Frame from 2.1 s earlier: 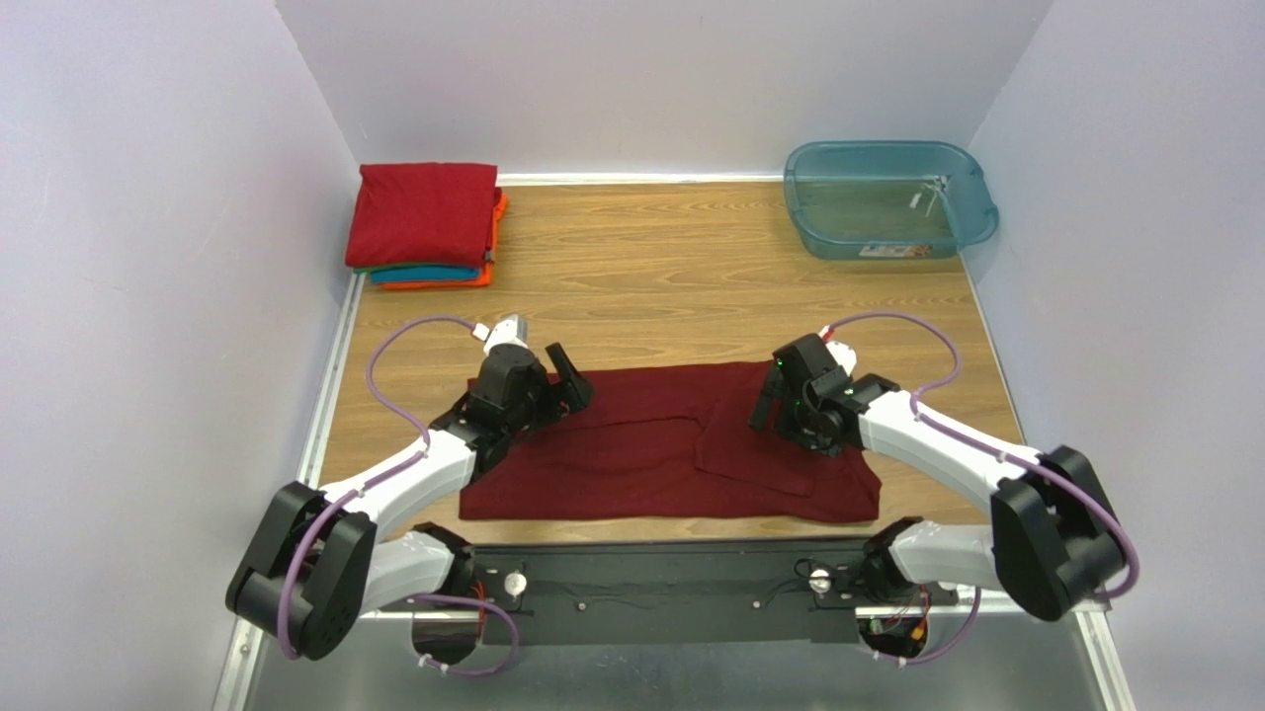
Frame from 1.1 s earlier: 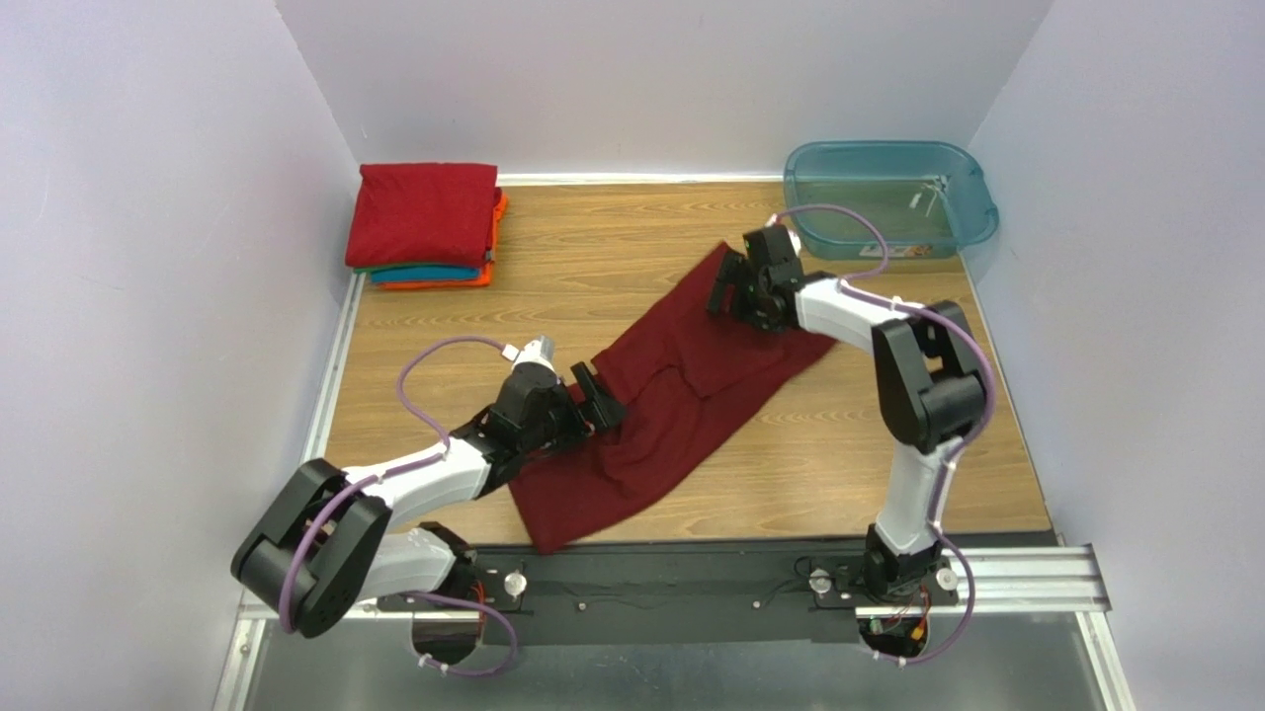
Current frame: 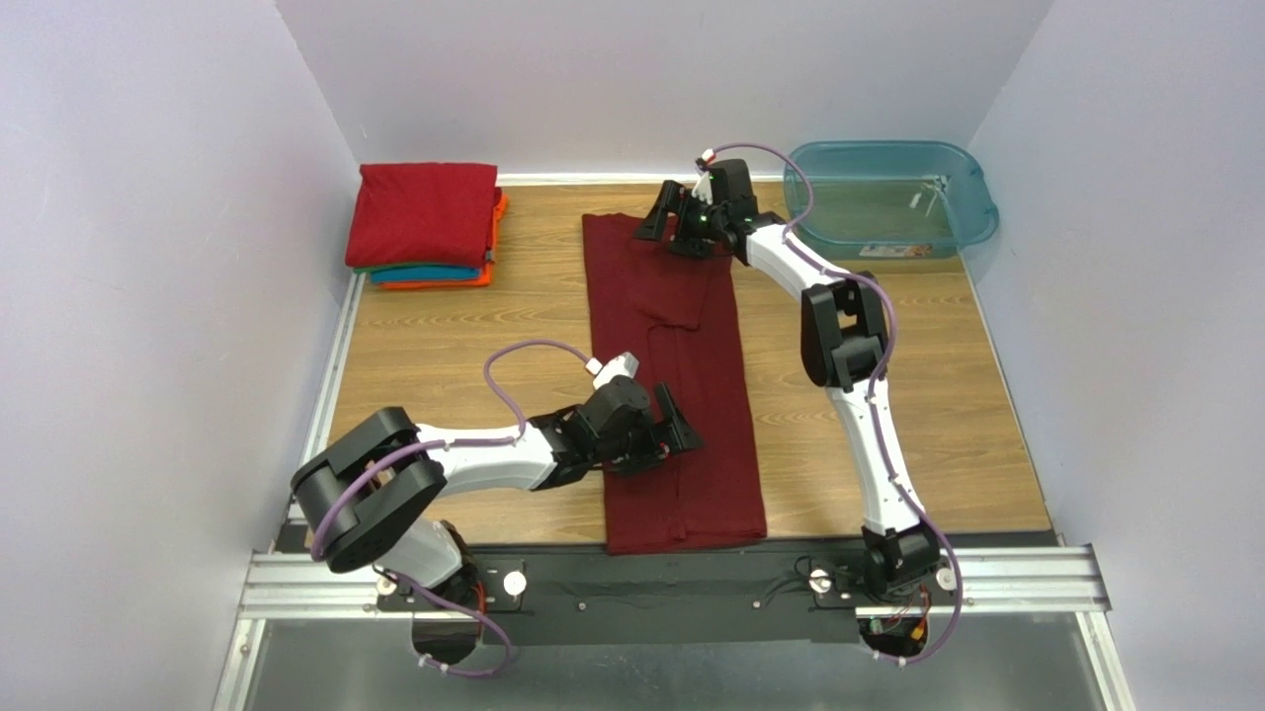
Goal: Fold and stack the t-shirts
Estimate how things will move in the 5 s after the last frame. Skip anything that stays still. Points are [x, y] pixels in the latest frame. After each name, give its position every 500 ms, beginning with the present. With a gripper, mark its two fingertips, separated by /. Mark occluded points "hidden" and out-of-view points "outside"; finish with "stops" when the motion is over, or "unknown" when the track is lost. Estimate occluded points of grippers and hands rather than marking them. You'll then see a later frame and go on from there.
maroon t-shirt: [672, 383] [672, 363] [668, 355] [668, 355] [668, 355] [668, 355] [668, 355] [668, 355] [668, 355] [670, 377] [665, 378]
left gripper: [660, 387]/[642, 460] [662, 365]/[648, 435] [656, 368]/[642, 439] [625, 400]/[614, 463] [586, 475]/[590, 508] [591, 480]/[594, 507] [599, 478]/[599, 504] [601, 486]/[601, 502] [603, 492]/[603, 504] [615, 525]/[615, 537] [625, 514]/[624, 525]
right gripper: [640, 235]/[688, 251] [648, 221]/[696, 241] [667, 217]/[716, 235] [693, 243]/[744, 256] [715, 356]/[763, 364] [721, 394]/[770, 399] [718, 460]/[765, 450] [719, 505]/[751, 495] [737, 513]/[745, 509] [747, 519]/[755, 515] [746, 497]/[754, 495]

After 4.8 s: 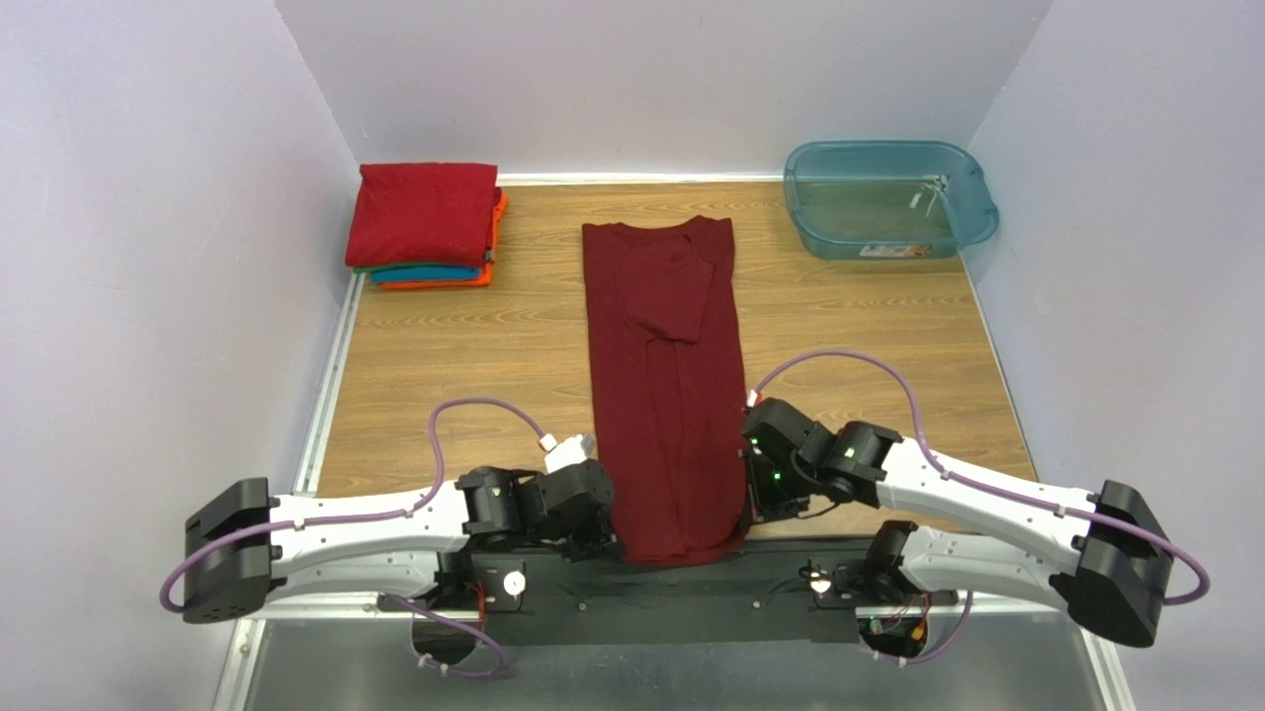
maroon t-shirt: [666, 391] [664, 363] [666, 338] [666, 330] stops
left gripper: [621, 543]/[621, 555] [630, 480]/[629, 490] [627, 397]/[625, 407] [618, 362]/[617, 372] [613, 336]/[611, 346] [616, 331]/[614, 341] [615, 330]/[613, 341] [591, 275]/[608, 331] [541, 311]/[533, 378] [537, 328]/[531, 393] [552, 334]/[551, 399]
right gripper: [749, 519]/[757, 515] [743, 470]/[751, 472] [729, 405]/[737, 409] [725, 366]/[733, 370] [719, 340]/[727, 344] [719, 333]/[727, 337] [718, 332]/[729, 336] [707, 326]/[736, 329] [680, 353]/[722, 352] [658, 322]/[698, 322] [681, 308]/[720, 313]

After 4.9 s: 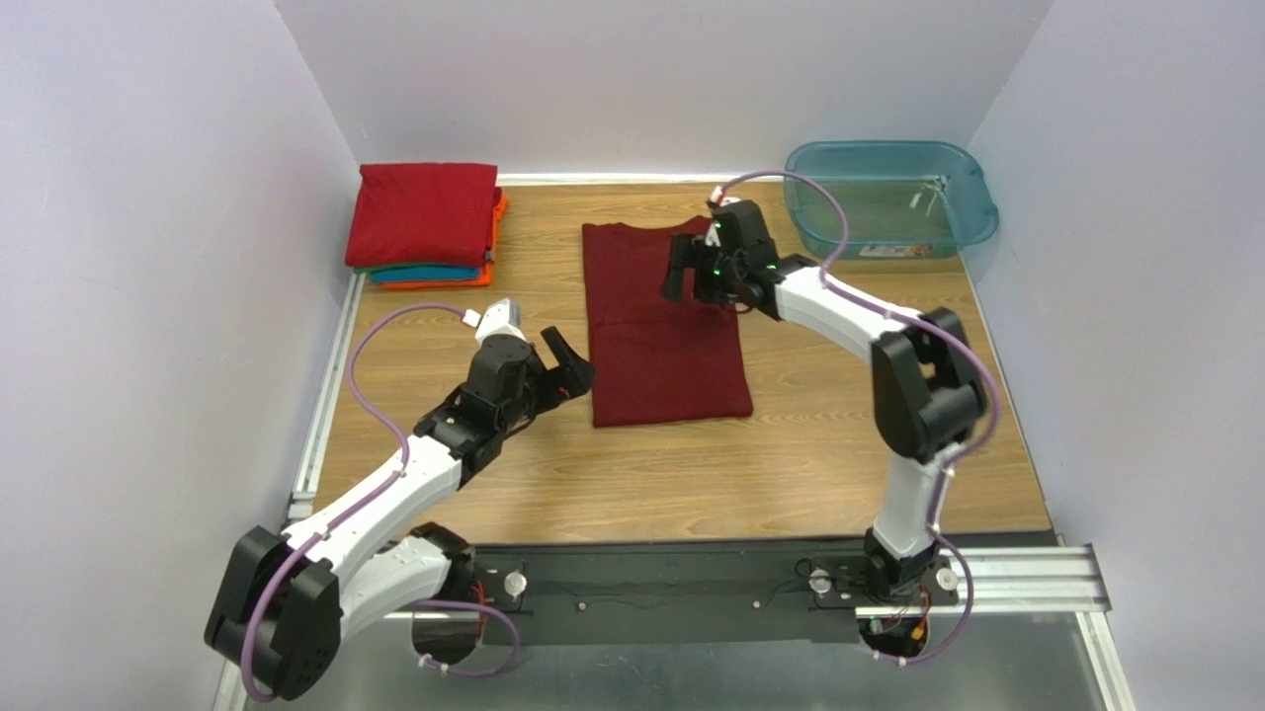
maroon t-shirt: [666, 322] [666, 322] [666, 322] [666, 322] [666, 322] [666, 322] [669, 326] [667, 351] [660, 371] stops
left gripper: [547, 328]/[542, 395] [569, 357]/[591, 417] [577, 371]/[603, 424] [590, 398]/[600, 423] [596, 411]/[599, 423] [597, 413]/[599, 423] [590, 403]/[589, 414] [570, 383]/[566, 395] [559, 370]/[555, 382] [564, 347]/[561, 360] [581, 312]/[580, 325]
right gripper: [670, 296]/[710, 300] [725, 359]/[764, 367] [741, 381]/[779, 391] [737, 399]/[773, 406] [741, 414]/[765, 418] [745, 412]/[756, 416] [745, 418]/[755, 420] [734, 431]/[742, 434] [727, 431]/[735, 435] [730, 410]/[738, 414] [736, 376]/[745, 380]

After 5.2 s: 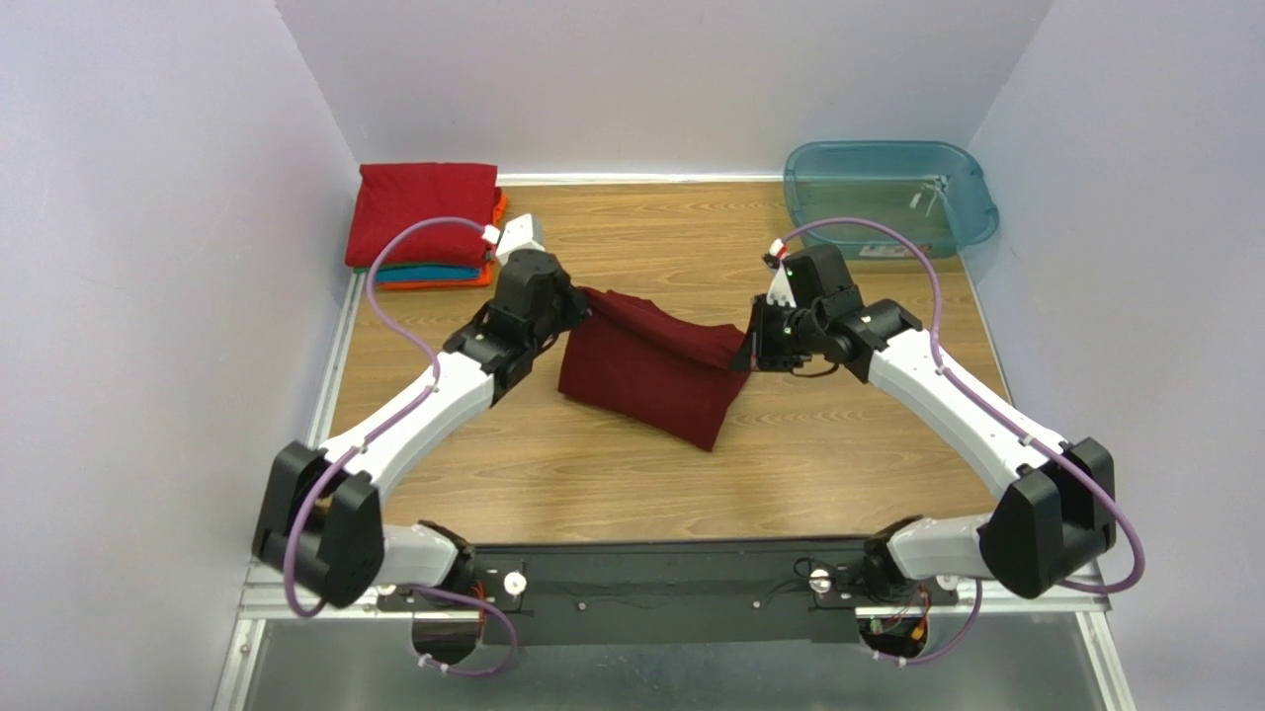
left gripper: [587, 296]/[587, 310] [603, 286]/[601, 298] [613, 281]/[592, 295] [606, 250]/[582, 295] [612, 261]/[591, 325] [616, 300]/[596, 364] [591, 322]/[573, 389] [544, 310]/[536, 377] [566, 312]/[567, 379] [578, 327]/[580, 379] [604, 354]/[601, 376]
right gripper: [737, 363]/[747, 367] [747, 350]/[755, 354] [734, 348]/[763, 351] [725, 339]/[767, 345] [705, 351]/[755, 363] [695, 360]/[748, 373] [711, 347]/[764, 359] [777, 347]/[824, 370] [777, 355]/[820, 377] stops

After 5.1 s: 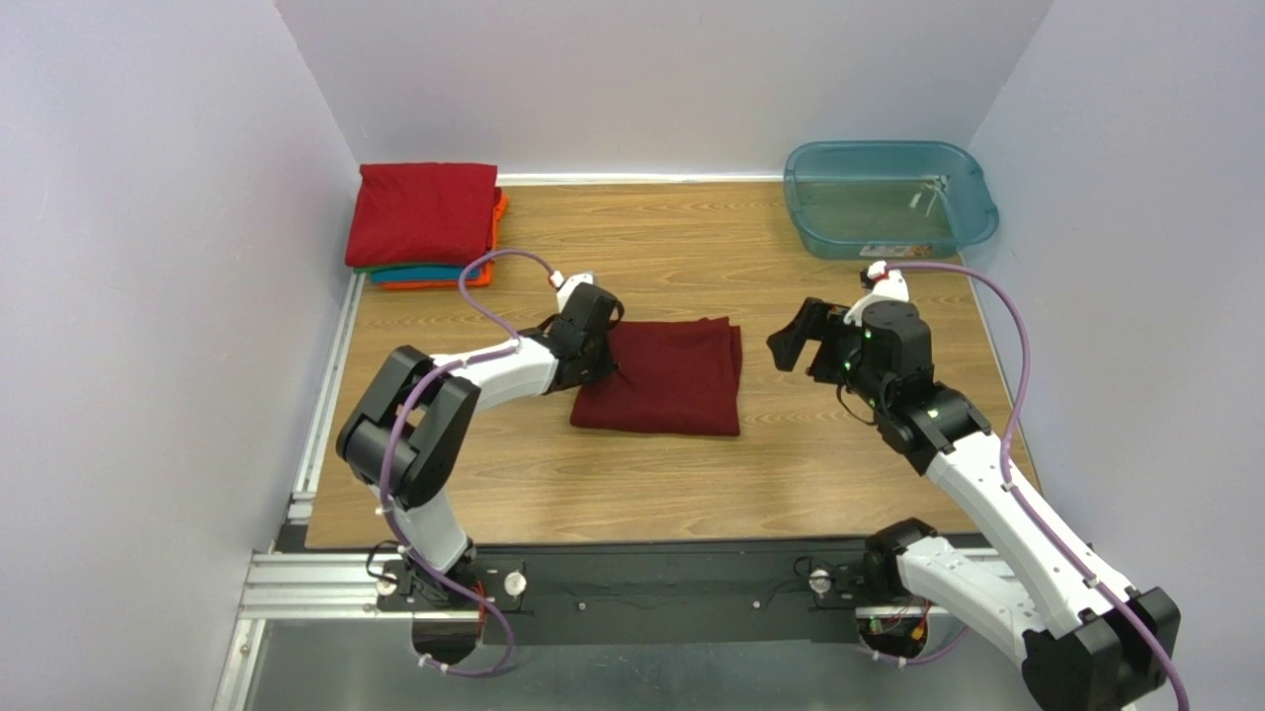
maroon t-shirt: [658, 375] [610, 330] [549, 262] [498, 213] [497, 186] [489, 173] [478, 168] [467, 166] [440, 182] [430, 200] [423, 202]
left gripper: [611, 361]/[607, 375] [585, 287]/[579, 299] [523, 188]/[516, 196] [490, 136]/[482, 143] [488, 101]/[480, 109] [477, 87]/[469, 95] [463, 79]/[455, 87] [449, 73]/[441, 81] [412, 91]/[402, 98] [390, 122]/[380, 130] [386, 123]/[355, 125]

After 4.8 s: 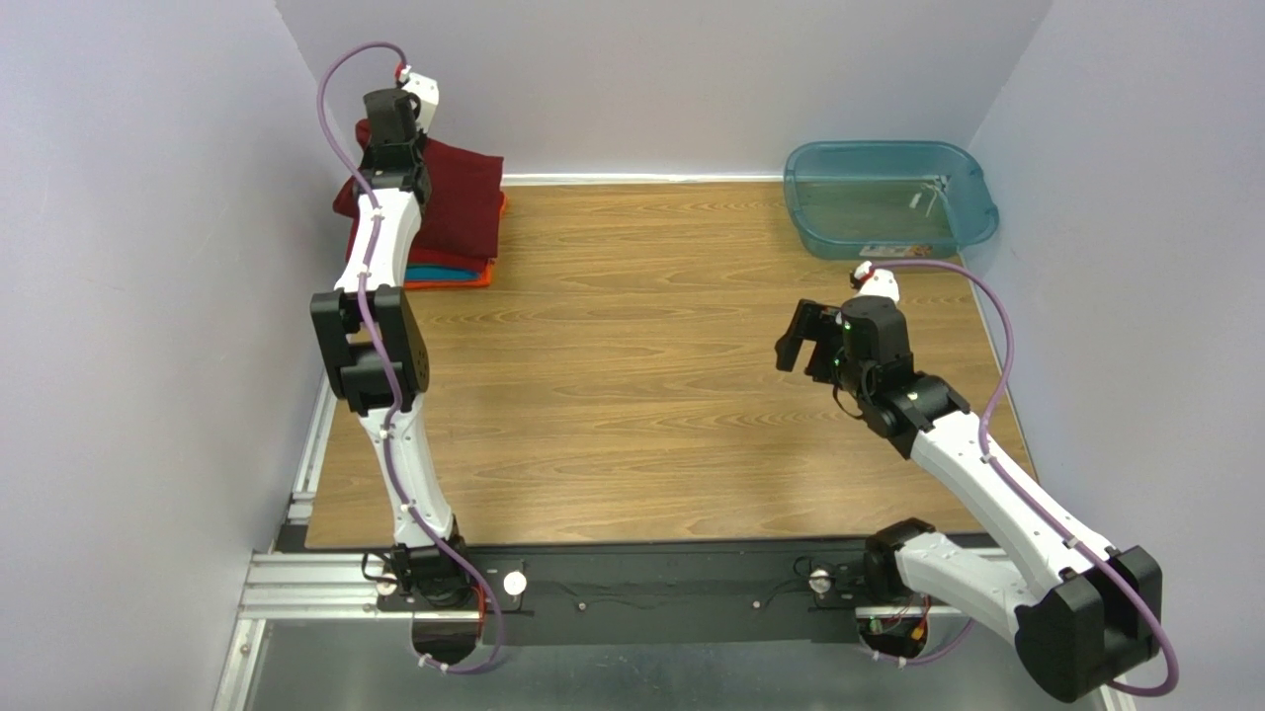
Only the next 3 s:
left gripper: [377, 124]/[368, 132] [400, 122]/[337, 114] [393, 87]/[297, 89] [425, 97]/[328, 117] [500, 215]/[417, 246] [502, 294]/[425, 329] [498, 294]/[421, 330]

